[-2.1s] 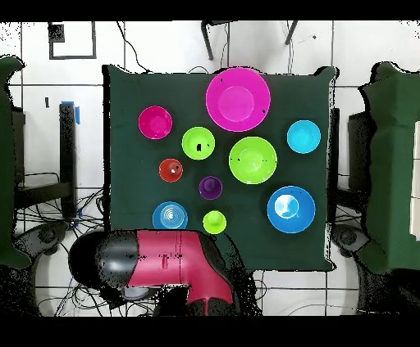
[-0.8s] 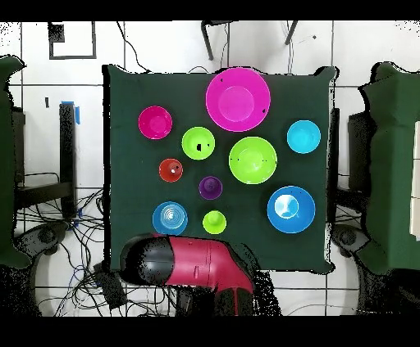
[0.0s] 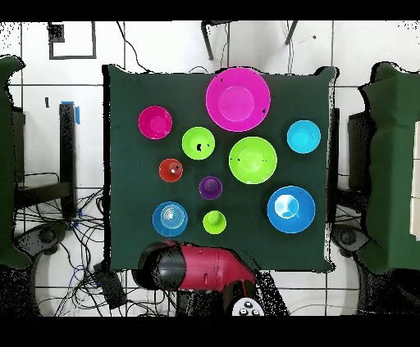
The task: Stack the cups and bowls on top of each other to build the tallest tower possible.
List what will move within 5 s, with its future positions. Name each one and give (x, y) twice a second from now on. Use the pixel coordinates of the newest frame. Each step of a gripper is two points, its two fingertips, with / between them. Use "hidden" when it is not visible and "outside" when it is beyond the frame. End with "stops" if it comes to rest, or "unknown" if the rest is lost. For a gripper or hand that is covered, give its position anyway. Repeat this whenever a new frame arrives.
gripper: (170, 249)/(184, 248) (176, 250)/(189, 248) (173, 258)/(185, 254) (171, 265)/(183, 261) (172, 268)/(184, 265) (173, 271)/(185, 268) (173, 272)/(185, 268) (172, 274)/(184, 271) (170, 275)/(182, 271) (172, 272)/(184, 268) (174, 270)/(185, 267)

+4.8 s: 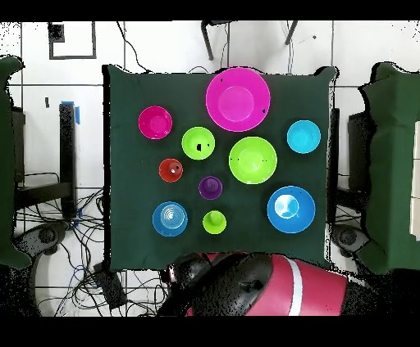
gripper: (174, 270)/(185, 267) (175, 272)/(187, 269) (178, 274)/(190, 270) (179, 268)/(191, 265) (182, 261)/(194, 257) (187, 252)/(198, 247) (190, 244)/(201, 238) (199, 244)/(210, 238) (206, 242)/(218, 237) (204, 238)/(215, 232) (199, 239)/(210, 233)

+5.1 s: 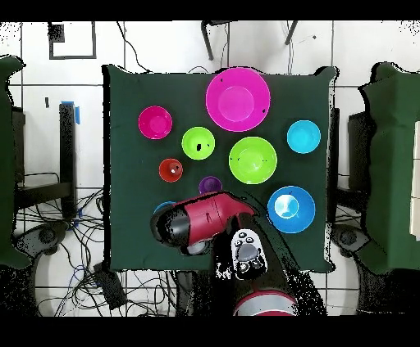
gripper: (199, 239)/(210, 233) (199, 239)/(211, 234) (199, 238)/(211, 233) (199, 238)/(211, 233) (198, 237)/(210, 232) (196, 229)/(209, 225) (195, 226)/(209, 222) (195, 227)/(208, 223) (191, 218)/(205, 214) (181, 203)/(195, 199) (178, 200)/(191, 195)

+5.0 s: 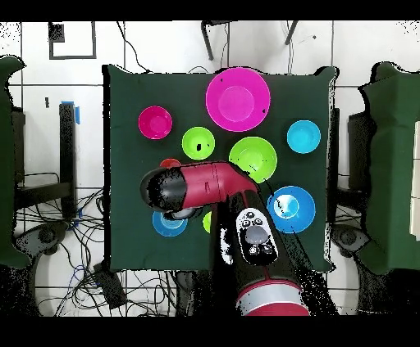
gripper: (178, 200)/(191, 195) (185, 202)/(198, 198) (192, 202)/(204, 200) (192, 201)/(205, 198) (193, 204)/(206, 200) (192, 209)/(206, 205) (194, 210)/(207, 207) (198, 213)/(212, 211) (195, 212)/(208, 209) (182, 218)/(195, 214) (182, 223)/(194, 219)

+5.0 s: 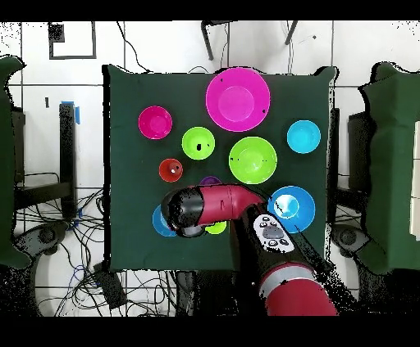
gripper: (182, 223)/(194, 219) (184, 225)/(196, 222) (185, 227)/(197, 224) (186, 221)/(199, 217) (187, 214)/(199, 211) (188, 213)/(200, 210) (190, 218)/(203, 215) (191, 217)/(205, 214) (192, 216)/(205, 214) (191, 219)/(204, 217) (191, 222)/(204, 220)

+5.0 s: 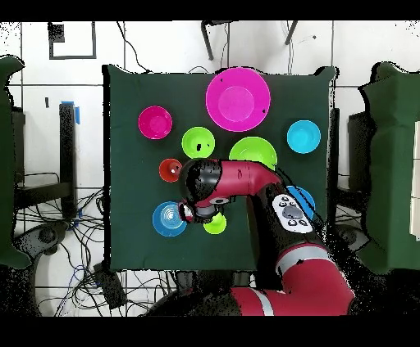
gripper: (191, 222)/(204, 220) (192, 219)/(204, 217) (195, 210)/(207, 208) (197, 205)/(209, 203) (198, 203)/(211, 201) (199, 202)/(213, 200) (200, 209)/(213, 207) (199, 214)/(213, 212) stops

